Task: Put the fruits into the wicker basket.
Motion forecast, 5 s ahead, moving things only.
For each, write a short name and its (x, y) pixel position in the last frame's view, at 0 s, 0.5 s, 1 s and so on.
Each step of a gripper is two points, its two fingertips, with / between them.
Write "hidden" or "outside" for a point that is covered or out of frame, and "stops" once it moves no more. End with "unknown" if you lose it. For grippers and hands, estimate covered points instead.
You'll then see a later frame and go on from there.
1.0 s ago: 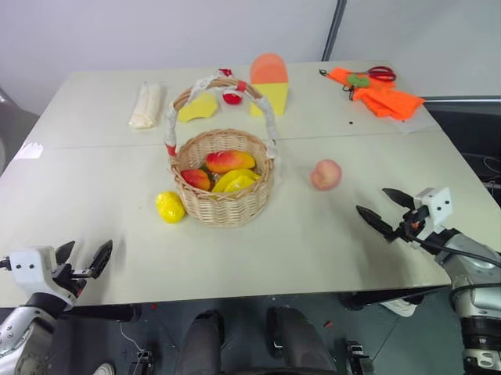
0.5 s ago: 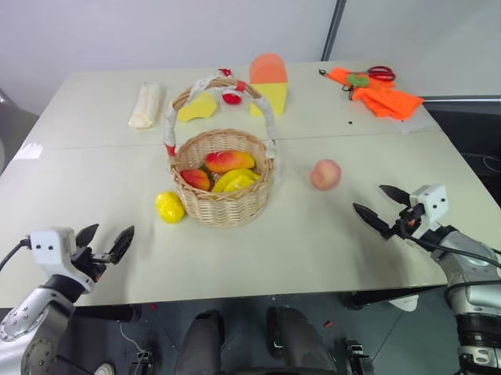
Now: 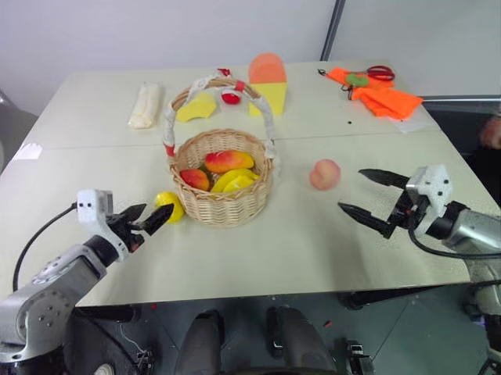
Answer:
yellow lemon: (170, 207) (170, 207) (168, 202) (156, 178) (212, 161) (216, 170) (216, 170) (214, 170) stops
pink peach: (326, 174) (326, 174) (326, 174) (326, 174) (326, 174) (326, 174) (326, 174) (310, 172) (248, 165) stops
left gripper: (146, 204)/(174, 204) (154, 207)/(182, 205) (160, 205)/(177, 203) (143, 180)/(164, 185) (200, 158)/(222, 171) (205, 155)/(232, 185) (213, 174)/(237, 208) (208, 178)/(232, 211) (173, 178)/(198, 205) (179, 176)/(204, 204) (191, 171)/(216, 199)
right gripper: (337, 203)/(359, 171) (285, 225)/(295, 175) (273, 231)/(283, 181) (274, 223)/(283, 173) (275, 204)/(290, 161) (292, 172)/(316, 153) (310, 167)/(333, 160) (298, 172)/(319, 161) (230, 173)/(251, 142) (225, 157)/(248, 128) (252, 142)/(272, 129)

